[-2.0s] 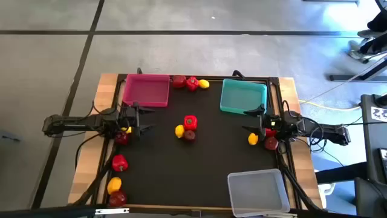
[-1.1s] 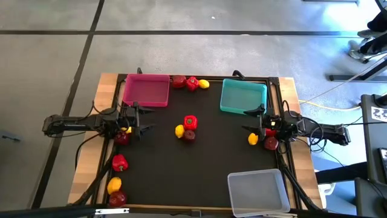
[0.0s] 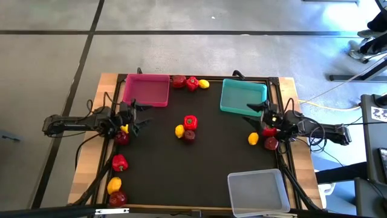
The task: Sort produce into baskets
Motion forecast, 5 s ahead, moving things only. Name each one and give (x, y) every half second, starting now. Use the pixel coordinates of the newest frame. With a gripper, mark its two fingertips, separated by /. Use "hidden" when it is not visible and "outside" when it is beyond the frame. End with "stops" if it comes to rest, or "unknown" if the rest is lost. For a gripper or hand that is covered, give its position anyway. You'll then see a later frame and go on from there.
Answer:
red bell pepper: (190, 122) (190, 122) (190, 122) (190, 122) (190, 122) (190, 122) (190, 121) (188, 118) (184, 117) stops
left gripper: (152, 107)/(152, 120) (149, 101)/(150, 112) (146, 96)/(149, 106) (149, 98)/(151, 108) (152, 100)/(153, 110) stops
right gripper: (247, 104)/(242, 117) (247, 103)/(242, 115) (244, 102)/(239, 114) (231, 103)/(227, 117) (219, 104)/(215, 120) (206, 107)/(204, 124) (197, 111)/(196, 127) (193, 113)/(191, 128) (190, 111)/(188, 126) (188, 111)/(187, 125) (186, 111)/(185, 124)

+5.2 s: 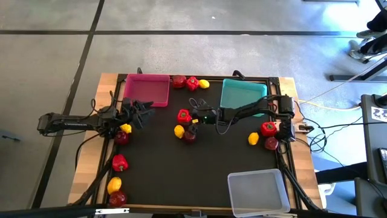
red bell pepper: (184, 117) (196, 111) (208, 106) (219, 99) (232, 86) (235, 85) (235, 87) (236, 89) stops
yellow lemon: (253, 139) (253, 139) (253, 139) (253, 139) (253, 139) (251, 138) (248, 136) (246, 135) stops
dark red pomegranate: (271, 144) (271, 144) (271, 144) (270, 144) (265, 144) (262, 143) (260, 142) stops
right gripper: (186, 111)/(184, 124) (197, 106)/(196, 118) (209, 100)/(207, 113) (221, 94)/(219, 106) (233, 80)/(229, 92) (236, 79)/(232, 90) (237, 81)/(232, 92) (238, 83)/(233, 94) (235, 79)/(228, 92) (230, 77)/(221, 88) (222, 75)/(213, 85)

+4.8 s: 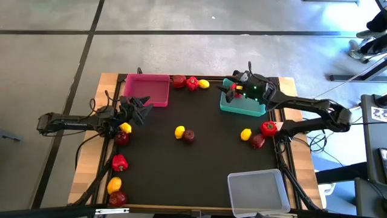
red bell pepper: (192, 84) (192, 84) (192, 84) (192, 84) (192, 84) (192, 84) (188, 84) (193, 85) (207, 86) (219, 88) (223, 90)
right gripper: (226, 76)/(216, 87) (214, 74)/(207, 84) (201, 73)/(197, 84) (193, 76)/(191, 86) (192, 76)/(189, 88) (190, 76)/(187, 88) (187, 77)/(185, 90) (193, 79)/(191, 91) (208, 80)/(205, 93) (220, 82)/(217, 95) (225, 85)/(221, 97)

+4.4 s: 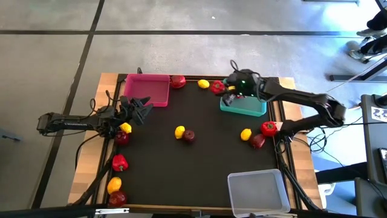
red bell pepper: (218, 87) (222, 90) (227, 92) (231, 94) stops
left gripper: (151, 97)/(153, 105) (151, 97)/(153, 105) (151, 97)/(153, 105) (151, 97)/(154, 105) (151, 97)/(154, 105) (150, 97)/(153, 105) (150, 97)/(153, 104) (155, 100)/(158, 109) (164, 106)/(166, 118) (171, 114)/(172, 127) (175, 121)/(176, 134)
right gripper: (220, 82)/(216, 94) (224, 84)/(220, 97) (229, 87)/(224, 99) (232, 88)/(227, 101) (233, 88)/(227, 101) (233, 87)/(227, 100) (233, 86)/(227, 100) (230, 87)/(224, 101) (226, 90)/(220, 102) stops

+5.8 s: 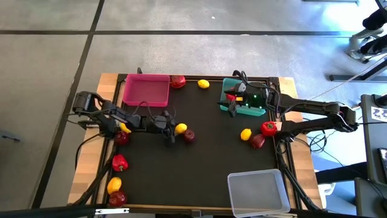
yellow lemon: (180, 129) (181, 127) (173, 110) (158, 90) (148, 86) (147, 87) (145, 87) (144, 86) (144, 87) (144, 90) hidden
left gripper: (179, 124)/(178, 134) (180, 123)/(179, 132) (171, 106)/(172, 115) (154, 86)/(160, 94) (145, 83)/(151, 89) (144, 84)/(150, 90) stops
right gripper: (224, 91)/(218, 103) (223, 93)/(217, 105) (223, 94)/(217, 105) (222, 96)/(216, 107) (220, 99)/(213, 110) stops

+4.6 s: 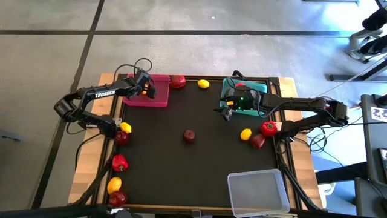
yellow lemon: (125, 128) (125, 128) (125, 128) (125, 128) (125, 128) (125, 127) (126, 127) (126, 127) (133, 123) (141, 111) (149, 96)
left gripper: (140, 82)/(149, 90) (141, 83)/(151, 92) (138, 99)/(145, 111) (131, 111)/(137, 124) (126, 117)/(131, 130) (124, 120)/(128, 133) (125, 121)/(128, 132) (126, 122)/(129, 132) (132, 118)/(136, 128) (140, 106)/(143, 116) (147, 92)/(151, 101)

